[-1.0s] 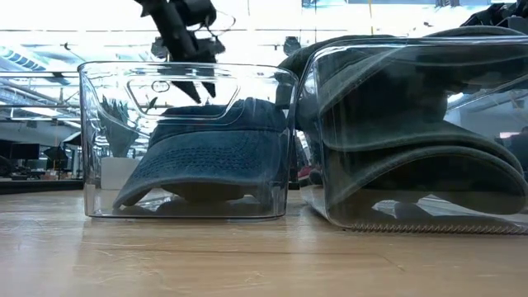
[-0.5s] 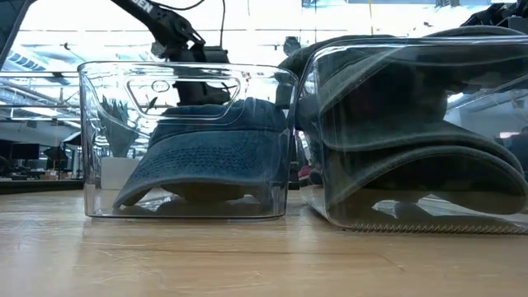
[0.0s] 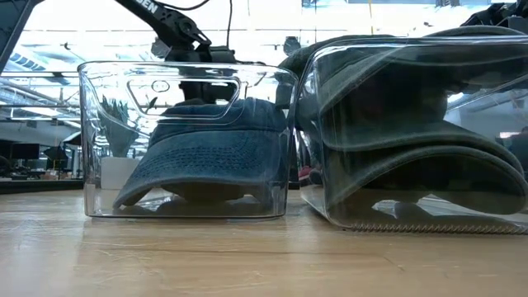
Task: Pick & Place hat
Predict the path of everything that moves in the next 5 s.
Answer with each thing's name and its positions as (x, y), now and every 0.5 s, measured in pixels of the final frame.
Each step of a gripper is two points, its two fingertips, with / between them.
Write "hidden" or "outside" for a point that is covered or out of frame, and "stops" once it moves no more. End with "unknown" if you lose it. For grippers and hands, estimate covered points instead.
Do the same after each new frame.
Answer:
blue denim cap: hidden hidden hidden hidden hidden (217, 120) (228, 66) (202, 23) (210, 74) (205, 101) (203, 113)
robot's left gripper: (213, 146)/(208, 147) (210, 154)/(205, 155) (209, 161)/(205, 163) (209, 171)/(206, 173) (213, 163)/(212, 164) (217, 100)/(217, 100) (211, 41)/(211, 41) outside (187, 46)/(186, 47) (170, 68)/(170, 69) (160, 75)/(160, 75)

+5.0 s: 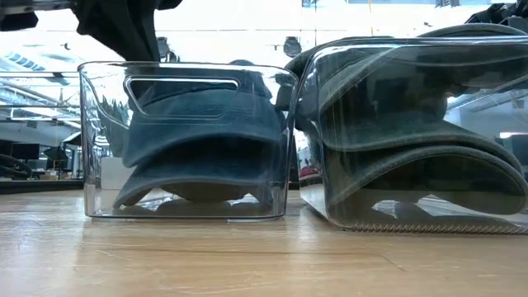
robot's left gripper: (160, 75)/(160, 75) (200, 40)/(187, 44) outside outside outside outside outside (126, 20)/(112, 5) (123, 46)/(110, 33) (128, 70)/(117, 59) (129, 68)/(117, 58)

